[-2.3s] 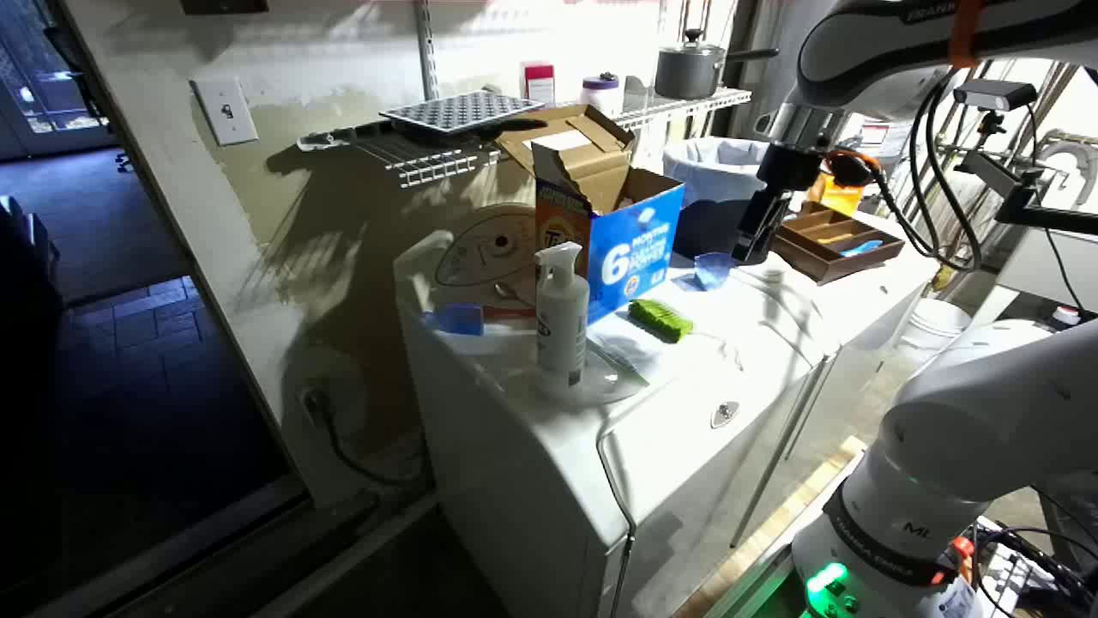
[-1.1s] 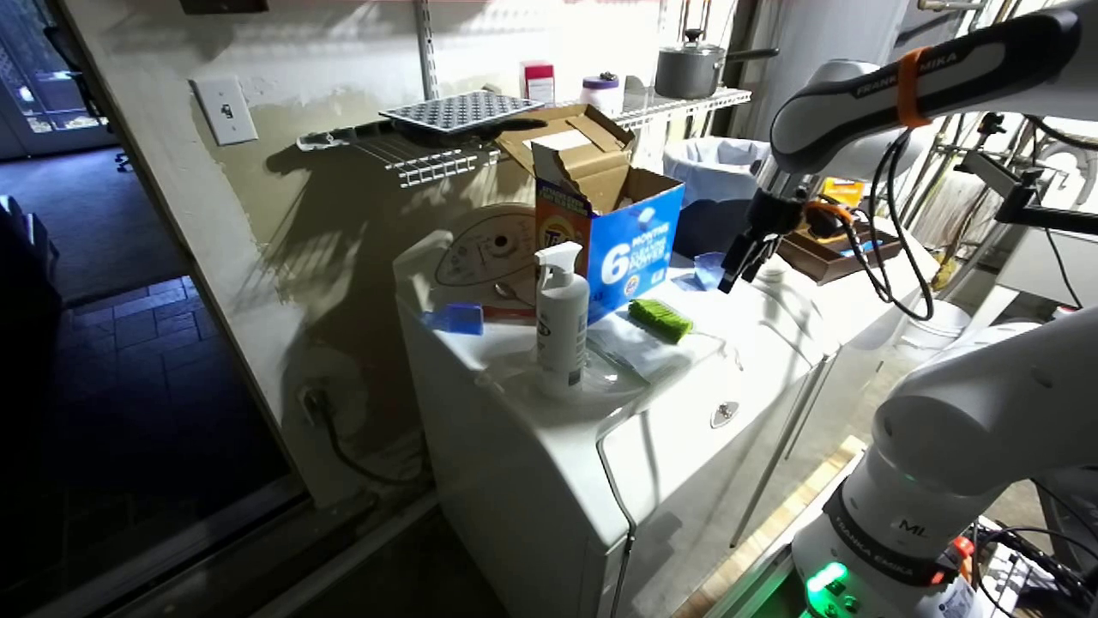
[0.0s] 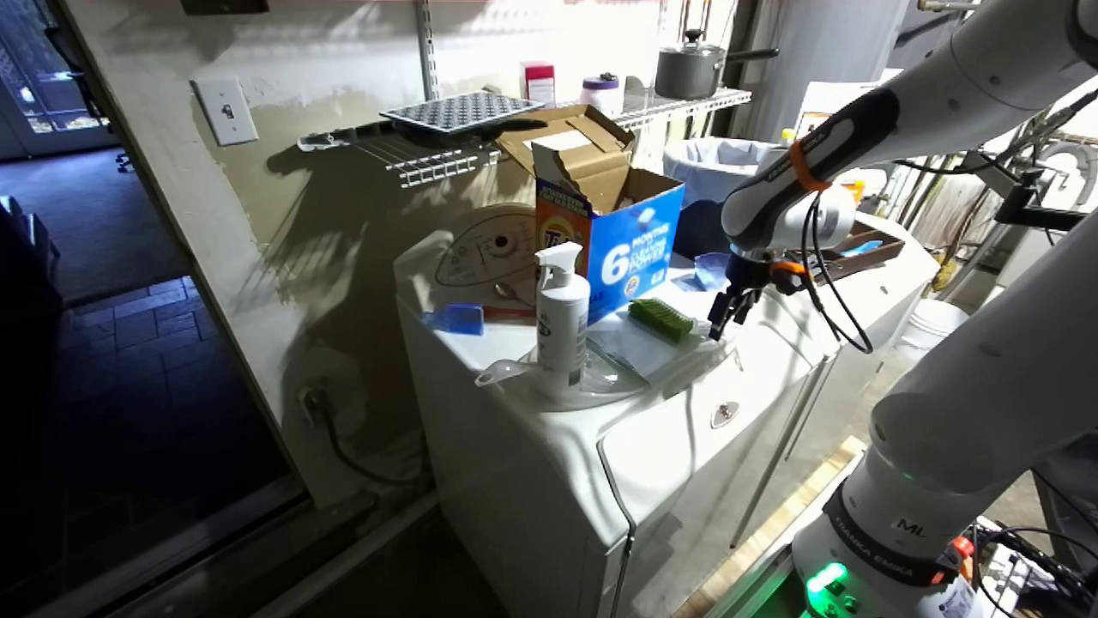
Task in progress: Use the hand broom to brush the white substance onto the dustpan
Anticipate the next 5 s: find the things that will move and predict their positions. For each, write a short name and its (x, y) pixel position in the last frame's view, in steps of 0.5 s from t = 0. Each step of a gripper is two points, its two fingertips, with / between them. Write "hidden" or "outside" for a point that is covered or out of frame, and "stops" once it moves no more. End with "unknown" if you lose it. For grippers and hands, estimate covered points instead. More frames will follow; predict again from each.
white hand broom with green bristles: (674, 326) (674, 326) (674, 326) (675, 326) (683, 318) (682, 307) (682, 300) (688, 306) (691, 315) (679, 330) (658, 339)
gripper: (738, 323)/(715, 338) (732, 319)/(718, 329) (725, 321)/(711, 332) (714, 327)/(704, 336) (720, 333)/(718, 335) (722, 326)/(720, 328) (727, 309)/(725, 313) (735, 301)/(734, 306) (738, 306)/(737, 311) (723, 323)/(723, 328) (702, 330)/(702, 335)

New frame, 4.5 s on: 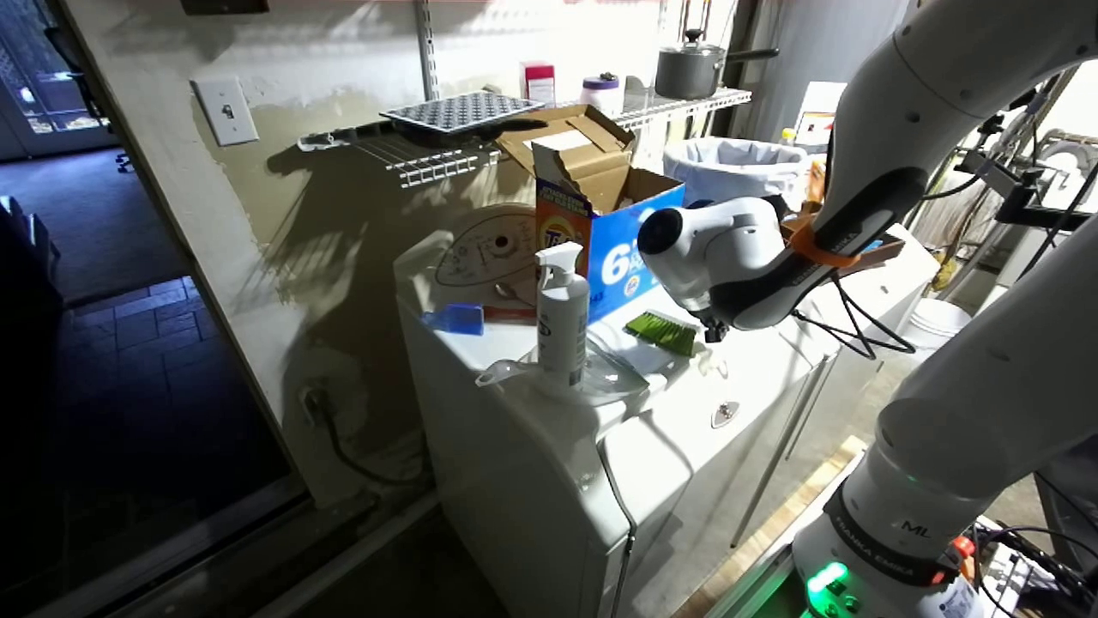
white hand broom with green bristles: (678, 331) (657, 339) (649, 347) (642, 354) (637, 357) (636, 355) (630, 354) (627, 351) (635, 349) (646, 347) (647, 351)
gripper: (722, 323)/(722, 328) (701, 331)/(701, 335) (692, 341)/(693, 346) (689, 353)/(689, 358) (685, 360)/(685, 365) (686, 358)/(685, 362) (676, 357)/(675, 362) (674, 353)/(673, 357) (678, 342)/(677, 346) (696, 344)/(696, 348) (695, 352)/(695, 357)

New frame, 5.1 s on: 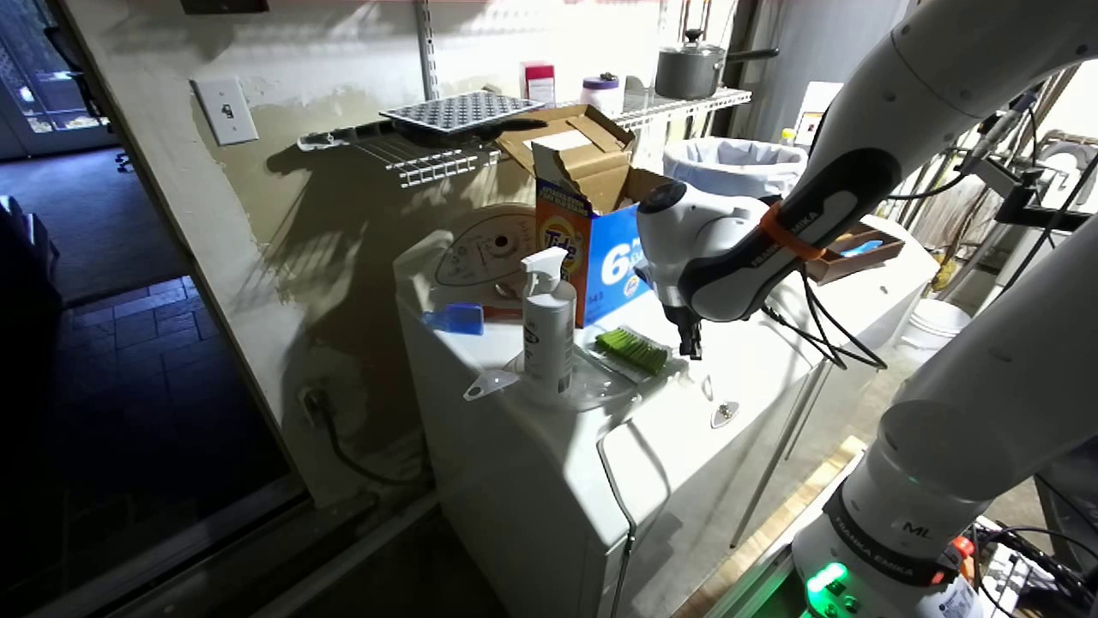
white hand broom with green bristles: (647, 352) (638, 356) (632, 359) (629, 359) (626, 357) (623, 355) (621, 354) (619, 354) (616, 350) (613, 344) (618, 336)
gripper: (695, 352)/(695, 357) (686, 356)/(686, 361) (680, 362)/(679, 366) (675, 363)/(675, 367) (674, 362)/(674, 367) (672, 361)/(672, 365) (668, 359)/(667, 363) (666, 358)/(665, 362) (661, 355)/(660, 359) (654, 351)/(653, 355) (659, 342)/(658, 346)

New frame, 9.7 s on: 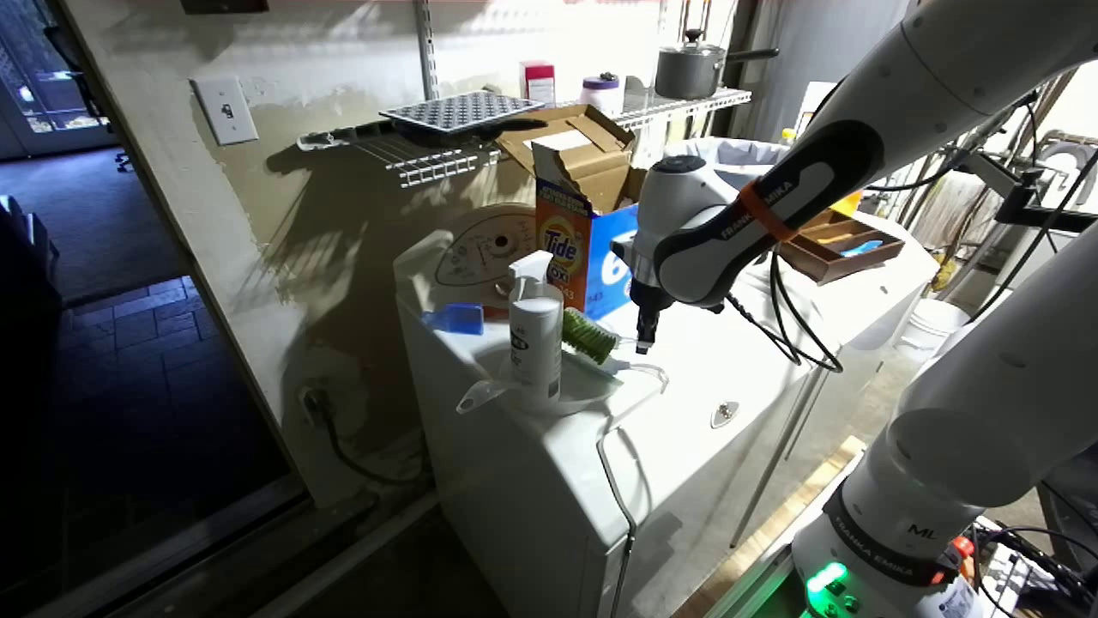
white hand broom with green bristles: (602, 342) (614, 340) (627, 338) (634, 339) (630, 345) (626, 351) (619, 355) (616, 355) (612, 352) (609, 349) (605, 338)
gripper: (640, 348)/(640, 352) (658, 332)/(657, 336) (673, 324)/(672, 329) (682, 340)/(682, 345) (679, 345)/(679, 350) (674, 348)/(674, 353) (668, 353)/(668, 358) (664, 355)/(664, 359) (660, 353)/(659, 357) (653, 350)/(653, 355) (644, 341)/(643, 346)

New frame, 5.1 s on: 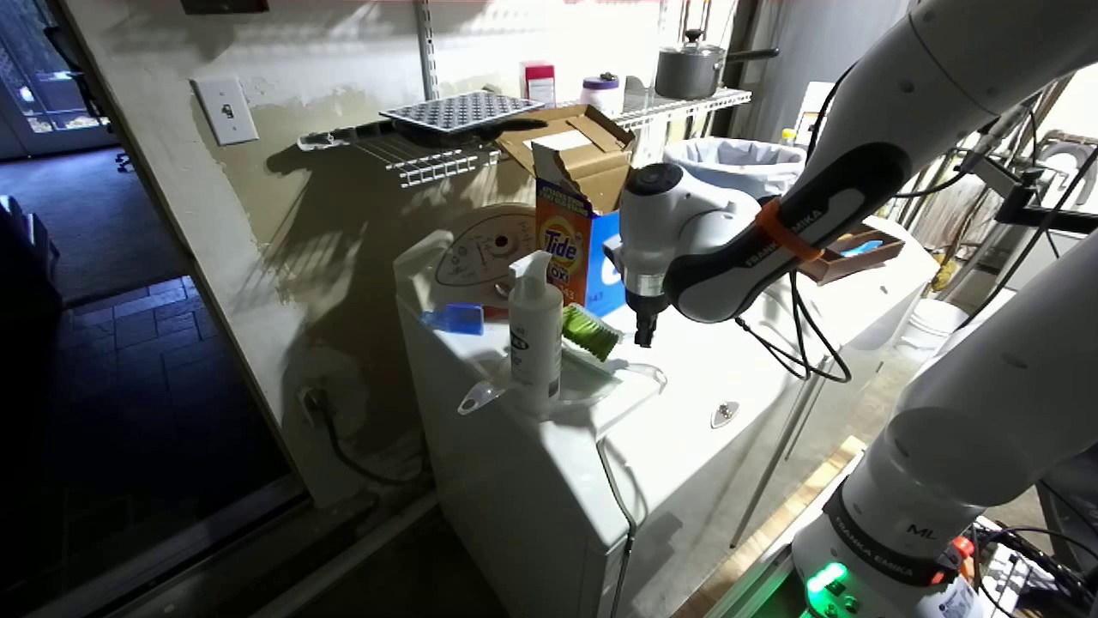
white hand broom with green bristles: (604, 336) (625, 334) (645, 332) (665, 326) (683, 318) (680, 324) (675, 327) stops
gripper: (645, 340)/(644, 345) (667, 346)/(666, 350) (692, 339)/(691, 343) (715, 323)/(715, 327) (730, 311)/(731, 315) (722, 319)/(722, 323) (710, 319)/(712, 325) (705, 305)/(709, 329) (696, 281)/(700, 316) (657, 254)/(657, 287) (647, 269)/(651, 295)

